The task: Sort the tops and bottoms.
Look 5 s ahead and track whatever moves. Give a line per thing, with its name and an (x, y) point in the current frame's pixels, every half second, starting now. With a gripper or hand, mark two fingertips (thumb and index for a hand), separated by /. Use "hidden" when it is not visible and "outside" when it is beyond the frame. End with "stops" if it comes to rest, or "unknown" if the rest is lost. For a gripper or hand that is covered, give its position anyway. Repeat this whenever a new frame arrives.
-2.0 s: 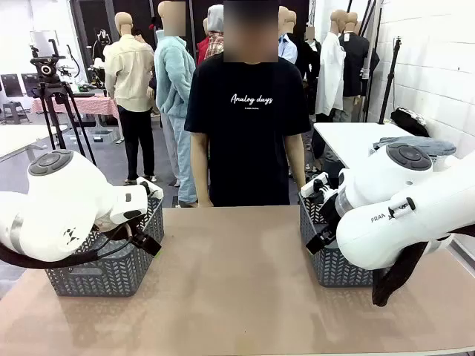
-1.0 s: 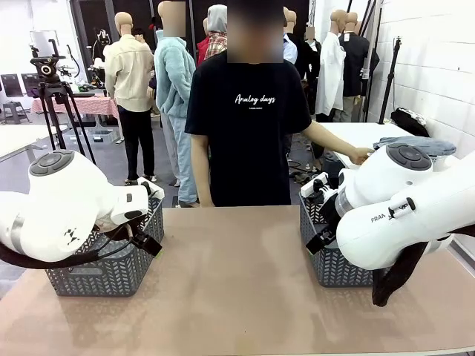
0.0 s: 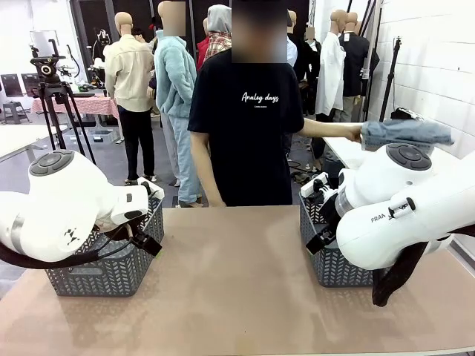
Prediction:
translucent plastic tray: (399, 144) (342, 124) (261, 149) (223, 165) (206, 156) (236, 234) (225, 216) (230, 151) (255, 93) hidden hidden
light blue denim garment: (406, 133) (343, 110) (256, 132) (226, 146) (229, 152) (243, 249) stops
dark blue denim garment: hidden hidden hidden hidden (222, 156) (244, 254) stops
hand on the left: (227, 214)/(222, 225) (253, 146)/(258, 162) (207, 135)/(216, 153) (186, 135)/(191, 151) (182, 122)/(186, 145) (239, 186)/(231, 195) (224, 165)/(218, 175) (210, 107)/(209, 119) (234, 89)/(238, 100) (269, 144)/(272, 154) (260, 195)/(255, 205)
hand on the right: (364, 129)/(367, 142) (306, 113)/(312, 130) (288, 136)/(288, 148) (263, 159)/(259, 170) (240, 156)/(238, 170) (261, 222)/(256, 233) (265, 204)/(266, 222) (280, 153)/(289, 177) (315, 117)/(323, 134) (344, 134)/(350, 145) (353, 145)/(356, 153)
robot's left gripper: (157, 256)/(135, 241) (157, 256)/(135, 241) (158, 254)/(136, 239) (151, 228)/(127, 214) (139, 211)/(115, 195) (131, 203)/(106, 188) stops
robot's right gripper: (334, 236)/(311, 252) (334, 236)/(311, 252) (334, 235)/(311, 251) (338, 211)/(313, 226) (346, 183)/(319, 198) (350, 176)/(323, 190) stops

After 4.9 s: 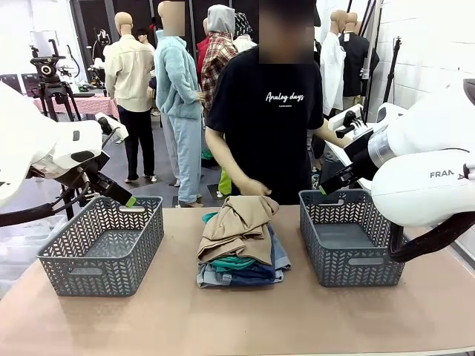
hand on the left: (270, 191)/(265, 200) (222, 211)/(217, 222) (226, 210)/(221, 221) (226, 210)/(222, 221) (226, 210)/(222, 221) (226, 211)/(221, 222) (228, 211)/(223, 222) (226, 211)/(221, 222) outside outside outside
hand on the right: (355, 141)/(360, 149) (342, 159)/(340, 169) (321, 199)/(324, 208) (314, 202)/(317, 211) (310, 203)/(313, 213) (310, 203)/(312, 213) (314, 204)/(317, 214) stops
robot's left gripper: (131, 204)/(107, 188) (131, 204)/(107, 188) (131, 204)/(107, 188) (131, 204)/(107, 188) (132, 204)/(108, 189) (190, 217)/(168, 202) (215, 220)/(195, 207) (220, 221)/(199, 207) (251, 218)/(231, 203) (247, 222)/(224, 209) (245, 225)/(220, 213)

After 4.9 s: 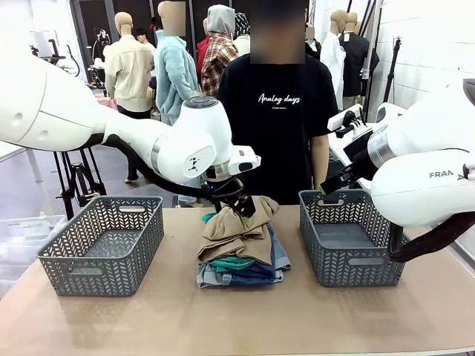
beige garment: (237, 230) (237, 230) (237, 232) (238, 232) (238, 215) (239, 176) (239, 144) (237, 157) stops
hand on the left: outside outside outside outside (216, 211)/(211, 222) (212, 212)/(206, 222) (207, 212)/(202, 222) (206, 212)/(200, 222) (206, 212)/(201, 222) (206, 212)/(201, 222) (187, 209)/(180, 217)
hand on the right: (317, 204)/(320, 214) (317, 204)/(320, 214) (316, 204)/(319, 214) (311, 204)/(314, 214) (304, 205)/(307, 214) (296, 206)/(299, 216) (289, 207)/(293, 218) (287, 208)/(291, 219) (288, 208)/(291, 219) stops
robot's left gripper: (246, 224)/(221, 212) (243, 230)/(219, 219) (240, 232)/(226, 225) (236, 227)/(232, 226) (239, 187)/(236, 186) (244, 127)/(241, 125) (241, 94)/(237, 92) (240, 102)/(237, 99) stops

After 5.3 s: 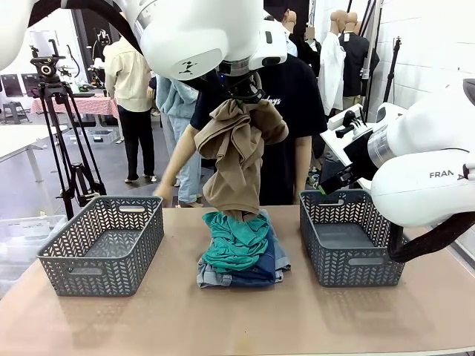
beige garment: (237, 156) (237, 156) (237, 156) (237, 156) (229, 145) (152, 110) (88, 134) (64, 168) (68, 176) (80, 204) (85, 216)
hand on the left: (168, 205)/(158, 212) (131, 171)/(128, 182) (109, 153)/(112, 168) (112, 159)/(116, 176) (108, 159)/(112, 175) (102, 156)/(108, 172) (105, 156)/(111, 172) (156, 179)/(166, 187) (221, 204)/(219, 214) (212, 211)/(208, 221) (210, 212)/(205, 222)
hand on the right: (295, 208)/(298, 218) (310, 204)/(314, 214) (319, 202)/(322, 212) (318, 202)/(321, 212) (311, 202)/(314, 212) (312, 202)/(315, 212) (313, 202)/(316, 212) (312, 203)/(315, 212) (304, 204)/(308, 214) (298, 206)/(302, 215) (295, 206)/(299, 216)
robot's left gripper: (240, 101)/(237, 98) (240, 101)/(237, 98) (240, 101)/(237, 98) (240, 101)/(237, 98) (225, 90)/(222, 88) (152, 48)/(148, 45) (69, 56)/(64, 53) (54, 112)/(49, 110) (58, 113)/(54, 110) (77, 161)/(73, 160) (109, 173)/(106, 173)

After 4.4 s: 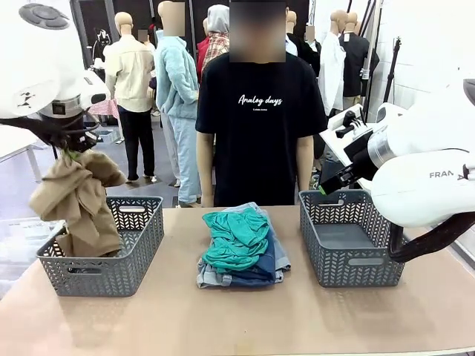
beige garment: (79, 202) (84, 214) (89, 226) (94, 233) (99, 233) (103, 233) stops
hand on the left: (213, 211)/(209, 221) (210, 211)/(206, 222) (208, 212)/(203, 223) (206, 213)/(201, 224) (205, 214)/(200, 224) (204, 214)/(199, 225) (204, 214)/(199, 225) (205, 214)/(200, 225) (208, 213)/(203, 224) (214, 212)/(208, 223) (220, 210)/(214, 220)
hand on the right: (299, 205)/(303, 215) (296, 206)/(300, 216) (293, 207)/(297, 217) (291, 208)/(294, 218) (290, 208)/(293, 219) (289, 208)/(292, 219) (289, 208)/(293, 219) (290, 208)/(293, 219) (292, 208)/(296, 218) (298, 206)/(302, 217) (304, 205)/(307, 214)
robot's left gripper: (70, 155)/(66, 154) (108, 171)/(105, 171) (89, 192)/(85, 192) (103, 222)/(100, 222) (107, 221)/(100, 221) (105, 200)/(82, 198) (105, 197)/(76, 194) (105, 198)/(76, 195) (123, 198)/(97, 194) (156, 196)/(135, 191) (153, 181)/(136, 176)

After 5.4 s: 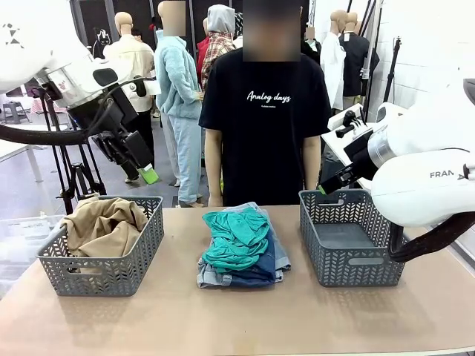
teal garment: (237, 239) (237, 239) (237, 239) (237, 239) (237, 239) (237, 239) (237, 239) (237, 239) (236, 239) (235, 237) (232, 219)
hand on the right: (306, 204)/(309, 214) (307, 204)/(310, 214) (307, 204)/(310, 214) (310, 204)/(313, 213) (312, 203)/(315, 213) (314, 203)/(317, 213) (315, 203)/(318, 213) (315, 203)/(318, 213) stops
robot's right gripper: (350, 175)/(322, 190) (317, 164)/(292, 176) (272, 191)/(251, 197) (268, 203)/(248, 209) (267, 207)/(246, 214) (251, 211)/(229, 218) (244, 219)/(222, 225) (242, 227)/(224, 233) (237, 230)/(230, 233) (233, 224)/(231, 225) (230, 184)/(228, 185)

